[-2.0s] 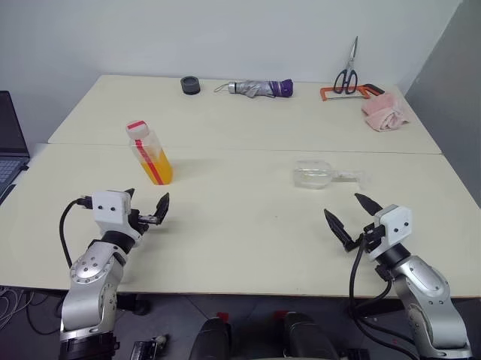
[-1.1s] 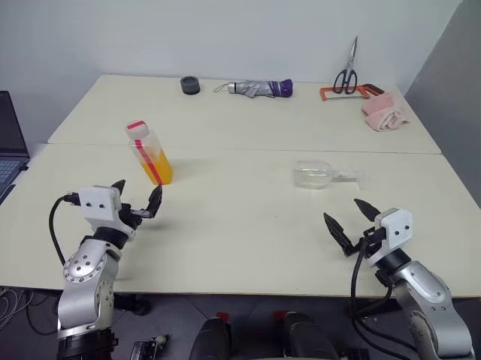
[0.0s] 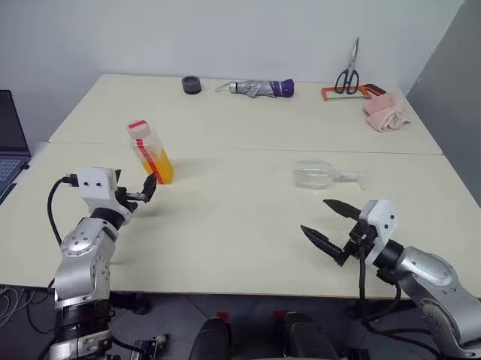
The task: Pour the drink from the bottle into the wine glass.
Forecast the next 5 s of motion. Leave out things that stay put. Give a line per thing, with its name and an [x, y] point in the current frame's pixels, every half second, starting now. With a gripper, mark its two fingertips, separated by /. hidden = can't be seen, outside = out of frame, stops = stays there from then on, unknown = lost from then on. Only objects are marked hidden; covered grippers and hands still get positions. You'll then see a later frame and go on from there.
clear bottle of orange drink: [152, 155] [152, 155] [152, 155] [152, 155] [154, 155] [156, 156] [195, 161] [251, 178] [282, 193] stops
bottle cap with red stripe: [138, 129] [138, 129] [138, 129] [138, 129] [140, 128] [144, 130] [189, 137] [251, 153] [286, 170] stops
left gripper: [120, 169]/[155, 173] [130, 159]/[164, 162] [129, 143]/[163, 146] [134, 137]/[168, 139] [136, 136]/[165, 137] [138, 137]/[164, 139] [185, 142]/[207, 148] [249, 155]/[266, 172] [283, 170]/[293, 196] stops
right gripper: [301, 225]/[323, 200] [298, 230]/[318, 204] [291, 221]/[311, 193] [288, 220]/[307, 191] [287, 220]/[307, 191] [288, 218]/[307, 189] [287, 214]/[308, 186] [297, 214]/[321, 184] [277, 182]/[304, 151] [270, 180]/[296, 151] [271, 173]/[285, 157]

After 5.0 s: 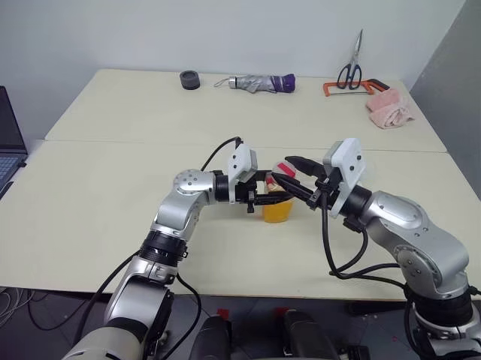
bottle cap with red stripe: [284, 172] [284, 177] [288, 172] [291, 168] [292, 169] [292, 173] [292, 173] [291, 166] stops
left gripper: [281, 172]/[293, 196] [281, 175]/[294, 200] [285, 171]/[299, 195] [288, 168]/[301, 191] [289, 168]/[302, 192] [289, 173]/[302, 198] [289, 173]/[301, 199] [287, 165]/[300, 189] stops
right gripper: [271, 173]/[285, 157] [274, 184]/[278, 163] [270, 180]/[292, 157] [269, 173]/[300, 151] [271, 169]/[299, 150] [276, 176]/[291, 157] [281, 182]/[289, 158] [284, 174]/[311, 148] [276, 161]/[309, 145] [276, 163]/[293, 152] [275, 171]/[288, 152]

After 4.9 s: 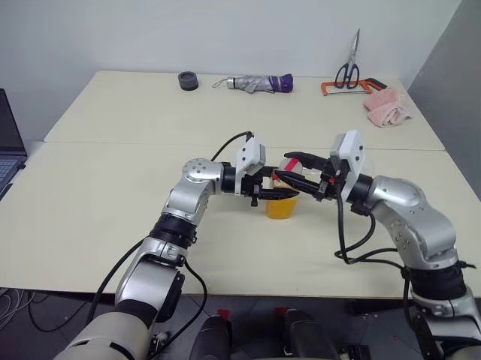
right gripper: [274, 171]/[284, 155] [282, 172]/[304, 143] [278, 168]/[306, 138] [278, 166]/[309, 138] [281, 167]/[313, 140] [284, 170]/[314, 143] [286, 172]/[316, 145] [289, 173]/[318, 146] [291, 173]/[321, 146] stops

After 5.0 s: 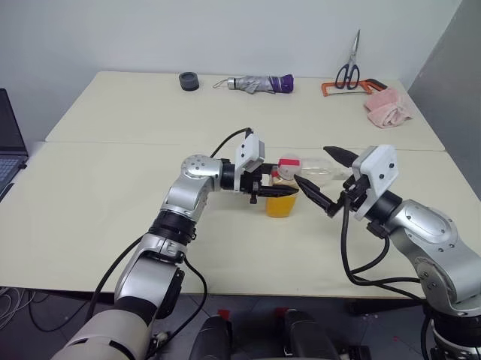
clear bottle of orange drink: [283, 187] [283, 187] [284, 187] [284, 187] [284, 187] [283, 186] [283, 186] [283, 185] [284, 185] [282, 184] [246, 167]
bottle cap with red stripe: [289, 166] [289, 166] [290, 166] [291, 165] [291, 165] [290, 164] [292, 165] [334, 177] [356, 206] [369, 229] hidden
left gripper: [286, 165]/[299, 191] [286, 165]/[298, 191] [286, 164]/[298, 190] [286, 164]/[298, 190] [286, 164]/[299, 190] [286, 163]/[299, 188] [286, 163]/[299, 188] [284, 162]/[299, 188] [284, 162]/[299, 188] [282, 162]/[297, 187] [243, 145]/[261, 161]
right gripper: [294, 175]/[323, 148] [294, 181]/[322, 152] [286, 182]/[312, 153] [276, 178]/[301, 150] [275, 171]/[293, 150] [276, 165]/[290, 150] [279, 167]/[292, 151] [320, 177]/[335, 164] [343, 208]/[367, 197] [356, 230]/[386, 219] [304, 210]/[327, 183]

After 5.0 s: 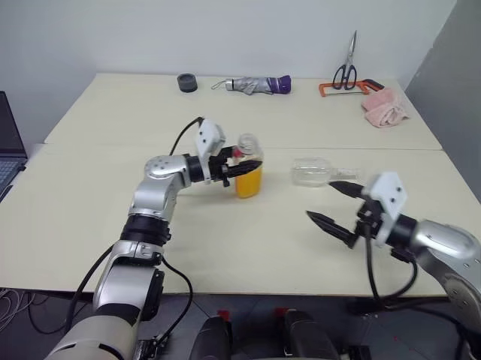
clear bottle of orange drink: [248, 167] [224, 159] [200, 151] [180, 144] stops
clear wine glass: [328, 175] [328, 175] [328, 175] [328, 175] [328, 175] [328, 175] [328, 175] [328, 175] [328, 173] [299, 157] [264, 149]
left gripper: [245, 146]/[263, 162] [217, 138]/[237, 150] [189, 131]/[211, 139] [165, 131]/[192, 136] [162, 143]/[193, 149] [165, 162]/[195, 172] [196, 176]/[218, 194] [230, 184]/[243, 211] [251, 188]/[259, 220] [235, 184]/[248, 212] [221, 170]/[241, 195]
right gripper: [306, 211]/[328, 183] [281, 205]/[303, 176] [257, 199]/[277, 170] [238, 194]/[256, 164] [244, 200]/[262, 170] [277, 214]/[295, 182] [309, 208]/[324, 177] [333, 193]/[340, 164] [345, 180]/[347, 161] [310, 168]/[313, 160] [267, 166]/[274, 162]

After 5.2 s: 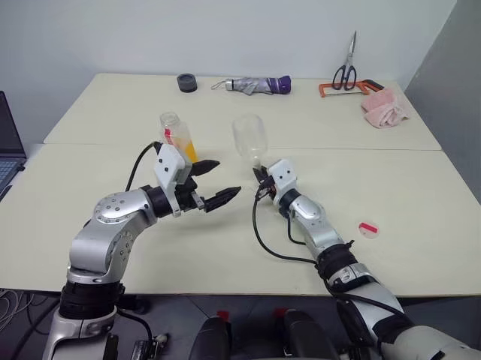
clear wine glass: [253, 149] [260, 156] [257, 155] [257, 156] [258, 156] [264, 156] stops
left gripper: [220, 162]/[241, 187] [212, 169]/[232, 193] [204, 162]/[226, 186] [200, 155]/[224, 180] [197, 152]/[221, 177] [190, 165]/[213, 186] [160, 170]/[188, 184] [158, 150]/[186, 163] [164, 136]/[192, 149] [171, 127]/[198, 138] [174, 129]/[195, 137]
right gripper: [253, 168]/[262, 166] [256, 174]/[264, 171] [249, 177]/[261, 171] [244, 182]/[261, 170] [241, 188]/[262, 172] [252, 200]/[271, 180] [268, 214]/[285, 187] [268, 214]/[285, 183] [269, 210]/[287, 179] [269, 208]/[288, 178] [268, 205]/[288, 175]

